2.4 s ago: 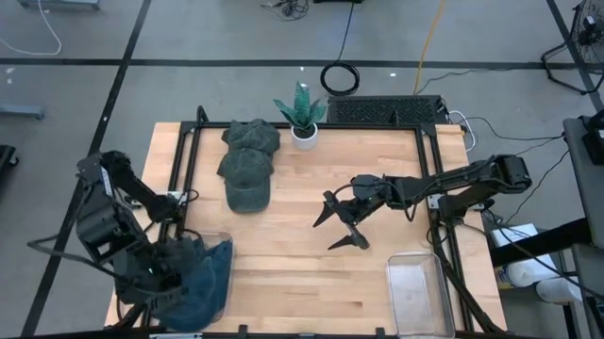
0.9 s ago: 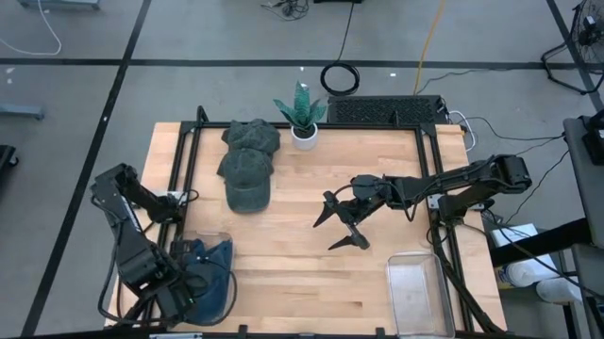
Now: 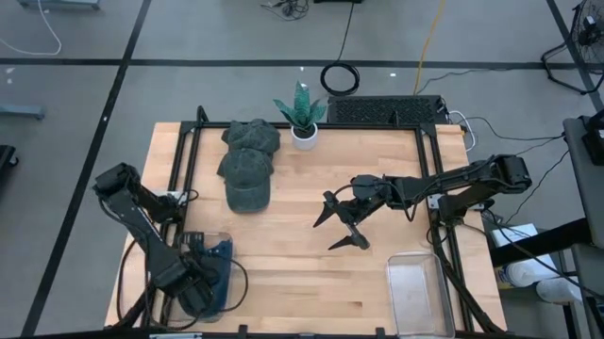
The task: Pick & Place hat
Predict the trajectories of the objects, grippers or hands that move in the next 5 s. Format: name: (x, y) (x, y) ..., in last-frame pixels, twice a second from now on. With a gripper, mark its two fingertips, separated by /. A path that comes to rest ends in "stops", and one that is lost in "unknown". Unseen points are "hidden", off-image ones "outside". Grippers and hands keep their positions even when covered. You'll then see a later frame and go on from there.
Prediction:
robot's left gripper: (197, 261)/(196, 264) (213, 264)/(213, 270) (214, 265)/(214, 270) (212, 260)/(212, 265) (210, 257)/(212, 265) (211, 247)/(216, 269) (244, 248)/(232, 276) (225, 199)/(210, 232) (229, 173)/(225, 200) (235, 178)/(231, 200) (232, 184)/(228, 206)
robot's right gripper: (327, 249)/(314, 228) (327, 249)/(314, 228) (327, 249)/(314, 228) (327, 249)/(314, 228) (327, 249)/(314, 228) (327, 249)/(314, 228) (327, 248)/(313, 227) (321, 223)/(315, 199) (361, 202)/(358, 175) (380, 213)/(374, 188) (399, 228)/(386, 204)

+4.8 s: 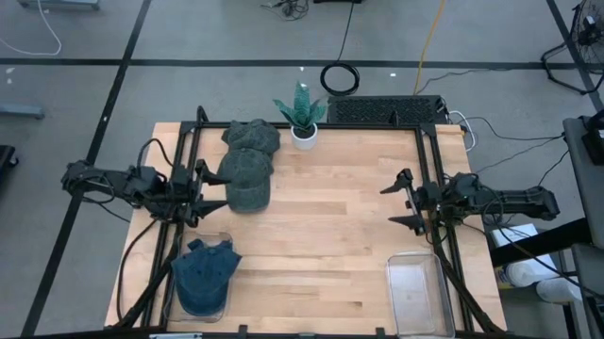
robot's left gripper: (232, 182)/(229, 203) (229, 188)/(224, 209) (228, 191)/(223, 211) (228, 189)/(222, 210) (225, 183)/(220, 203) (254, 181)/(254, 205) (250, 155)/(257, 170) (238, 158)/(251, 163) (236, 163)/(253, 168) (239, 166)/(252, 172) (244, 169)/(245, 169)
robot's right gripper: (389, 219)/(380, 194) (405, 234)/(390, 210) stops

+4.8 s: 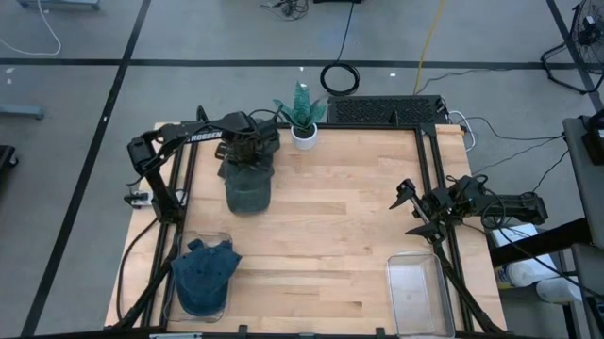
dark green baseball cap: (247, 182) (248, 182) (273, 183) (289, 187) (304, 192) (317, 196) stops
robot's left gripper: (240, 168)/(248, 170) (246, 169)/(247, 169) (271, 173)/(272, 173) (304, 196)/(304, 196) (316, 195)/(316, 195) stops
robot's right gripper: (404, 233)/(389, 210) (406, 232)/(390, 210) (407, 232)/(391, 209) (409, 224)/(393, 202) (381, 201)/(376, 183) (341, 192)/(344, 173) (320, 183)/(329, 167) (320, 195)/(329, 180) (324, 193)/(327, 186) (326, 194)/(326, 194) (326, 195)/(326, 195)

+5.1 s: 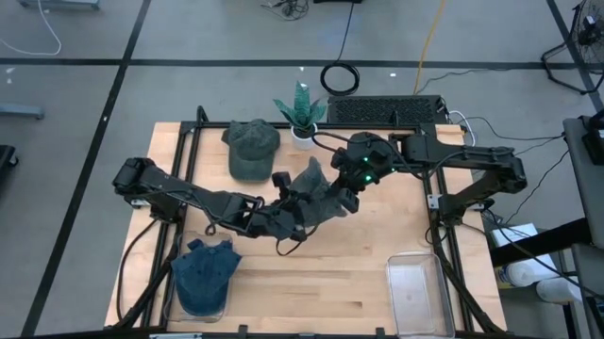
dark green baseball cap: (315, 194) (324, 201) (338, 197) (362, 169) (378, 159) (384, 145) (391, 239) (400, 158) (394, 195) (393, 269) (402, 295)
robot's left gripper: (314, 193)/(315, 195) (302, 199)/(303, 201) (274, 190)/(275, 193) (250, 193)/(250, 196) (219, 193)/(219, 196) (205, 202)/(204, 205) stops
robot's right gripper: (327, 194)/(327, 194) (332, 189)/(332, 189) (348, 184)/(348, 184) (373, 163)/(373, 163) (390, 147)/(390, 147) (393, 134)/(393, 134) (415, 213)/(415, 213) (387, 126)/(387, 126) (397, 212)/(397, 212) (411, 260)/(411, 260) (429, 286)/(429, 286)

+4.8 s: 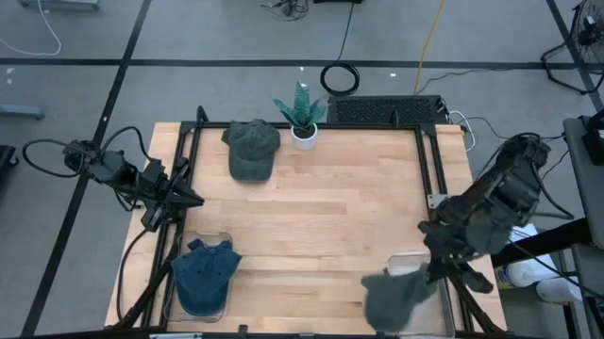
dark green baseball cap: (397, 298) (409, 292) (419, 288) (421, 294) (422, 299) (423, 299) (422, 290) (422, 294) (417, 297) stops
robot's right gripper: (426, 282)/(426, 282) (437, 302)/(437, 302) (449, 308)/(449, 308) (453, 306)/(453, 306) (433, 310)/(433, 310) (419, 288)/(419, 288) (414, 275)/(414, 275) (418, 275)/(418, 275) (406, 282)/(406, 278) (402, 290)/(401, 279) (405, 278)/(398, 266)

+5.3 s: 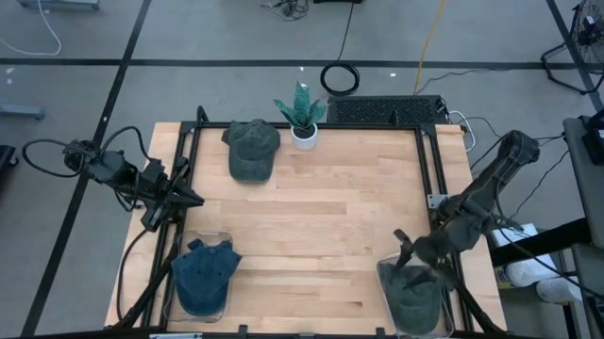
dark green baseball cap: (412, 299) (414, 297) (415, 296) (417, 293) (417, 288) (418, 288) (423, 293) (421, 292) (420, 292) (418, 291) (424, 291)
robot's right gripper: (403, 289)/(393, 277) (412, 301)/(412, 301) (416, 292)/(416, 292) (416, 278)/(416, 278) (411, 279)/(411, 279) (420, 293)/(420, 293) (417, 289)/(417, 289) (410, 290)/(410, 290) (397, 281)/(397, 281) (380, 262)/(380, 262) (392, 253)/(392, 253)

